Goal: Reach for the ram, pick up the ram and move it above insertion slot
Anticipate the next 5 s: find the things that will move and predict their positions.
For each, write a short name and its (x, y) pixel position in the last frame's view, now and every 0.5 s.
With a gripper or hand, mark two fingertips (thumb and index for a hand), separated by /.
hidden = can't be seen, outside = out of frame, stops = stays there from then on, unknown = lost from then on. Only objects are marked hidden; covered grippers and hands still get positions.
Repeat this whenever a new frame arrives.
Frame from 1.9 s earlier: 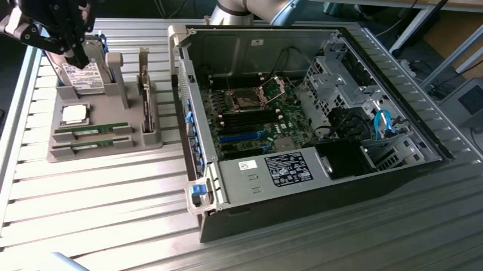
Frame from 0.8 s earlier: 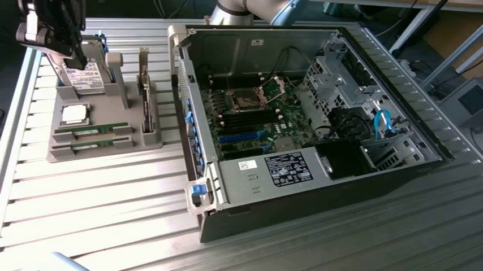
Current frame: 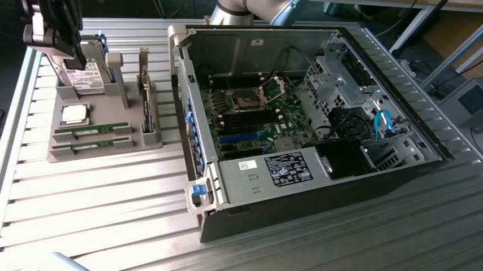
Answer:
human hand: outside outside outside outside (422, 91)/(415, 88) (371, 56)/(363, 55) (321, 21)/(311, 21) outside outside outside outside
gripper: (46, 104)/(45, 105) (46, 104)/(45, 105) (48, 101)/(42, 109) (50, 103)/(42, 114) (50, 113)/(42, 124) (50, 122)/(43, 132) (50, 127)/(45, 138) (50, 134)/(44, 145) (50, 137)/(44, 148) (50, 146)/(45, 157) (51, 150)/(46, 161)

